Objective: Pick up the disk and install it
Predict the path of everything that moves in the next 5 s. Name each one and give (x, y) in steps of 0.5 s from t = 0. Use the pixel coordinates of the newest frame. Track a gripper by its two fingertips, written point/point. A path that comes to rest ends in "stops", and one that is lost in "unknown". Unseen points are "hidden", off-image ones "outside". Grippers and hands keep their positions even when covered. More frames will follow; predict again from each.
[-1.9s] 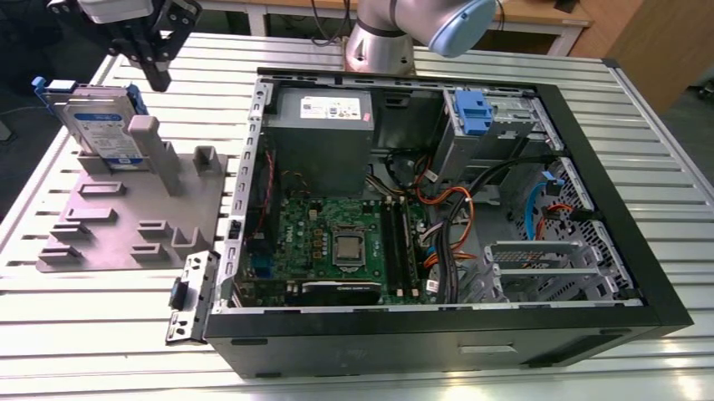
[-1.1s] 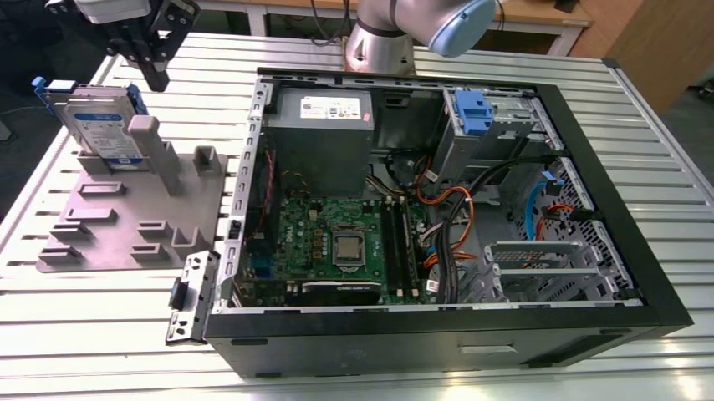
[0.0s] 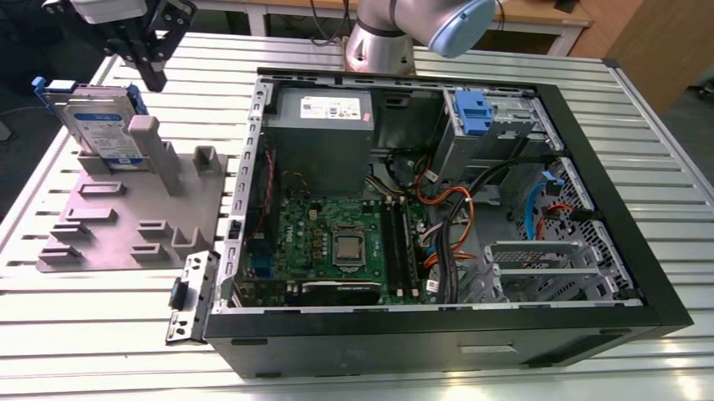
gripper: (159, 86)/(159, 86) (158, 86)/(158, 86) (157, 86)/(156, 86) (156, 86)/(155, 86) (152, 84)/(151, 84) (140, 82)/(140, 82) (134, 82)/(134, 82) (134, 82)/(133, 82) (133, 82)/(132, 82) (128, 82)/(128, 82) (126, 82)/(125, 82)

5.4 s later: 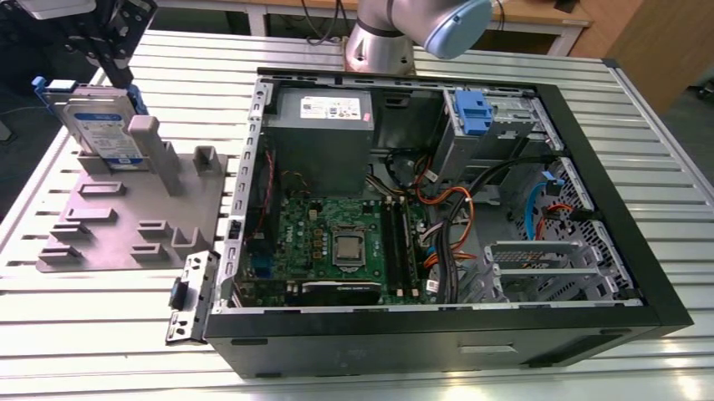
gripper: (125, 83)/(125, 83) (125, 83)/(125, 83) (126, 83)/(125, 83) (123, 78)/(123, 78) (112, 77)/(111, 77) (103, 78)/(103, 78) (92, 78)/(91, 78) (77, 77)/(76, 77) (64, 75)/(64, 75) (56, 74)/(56, 74) (56, 74)/(56, 74)

